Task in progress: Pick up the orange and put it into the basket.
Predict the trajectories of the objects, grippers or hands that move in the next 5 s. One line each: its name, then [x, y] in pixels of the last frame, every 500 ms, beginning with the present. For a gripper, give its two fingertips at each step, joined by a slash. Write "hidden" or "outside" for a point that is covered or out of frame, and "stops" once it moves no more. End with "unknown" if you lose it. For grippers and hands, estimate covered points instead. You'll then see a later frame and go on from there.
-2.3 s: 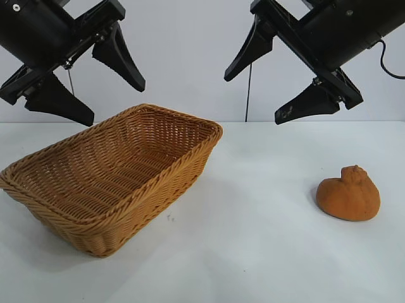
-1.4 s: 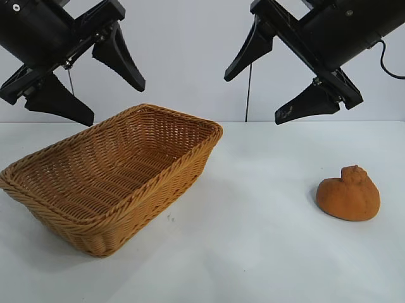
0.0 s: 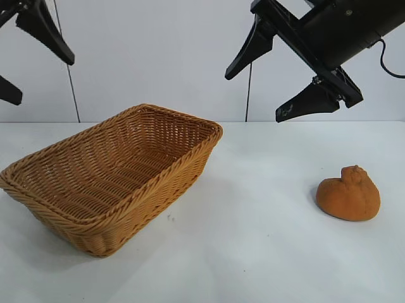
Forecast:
brown wicker basket: [111, 177] [111, 177] [111, 177] [111, 177] [111, 177] [130, 173] [148, 160] [155, 151] [168, 176] [169, 184] [169, 185]
robot's left gripper: [1, 118]/[44, 96] outside/[38, 104] outside/[31, 176] [5, 221]/[49, 193] [33, 248]/[63, 226] [56, 201]/[62, 198] [47, 140]/[52, 138] [84, 170]/[89, 168] [90, 190]/[95, 188] [71, 196]/[109, 186] [33, 103]/[72, 99]

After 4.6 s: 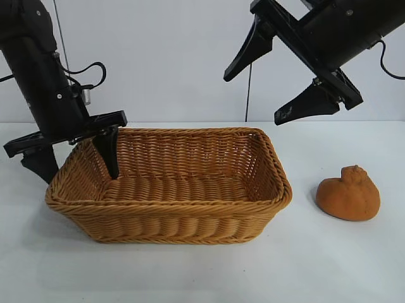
orange with knobby top: [348, 195] [348, 195] [348, 195] [348, 195] [348, 195] [348, 195] [348, 195] [350, 196] [346, 192] [294, 133] [241, 74]
robot's left gripper: [69, 177]/[108, 169] [4, 100]/[43, 97] outside outside stops
robot's right gripper: [237, 95]/[268, 121] [237, 95]/[268, 121] [237, 95]/[268, 121] [237, 95]/[268, 121] [237, 96]/[268, 122] [270, 74]/[306, 89] [350, 89]/[390, 98] [332, 180]/[369, 187] [348, 193]/[350, 194] [327, 80]/[329, 80] [206, 60]/[208, 61]

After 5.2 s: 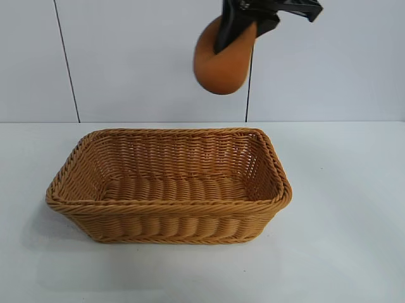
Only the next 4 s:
orange with knobby top: [224, 56] [187, 147] [171, 185] [168, 189] stops
robot's right gripper: [185, 82]/[188, 82] [172, 184]/[181, 183] [171, 141]/[204, 139] [239, 81]/[269, 79] [362, 74]/[395, 77] [383, 105]/outside outside outside outside

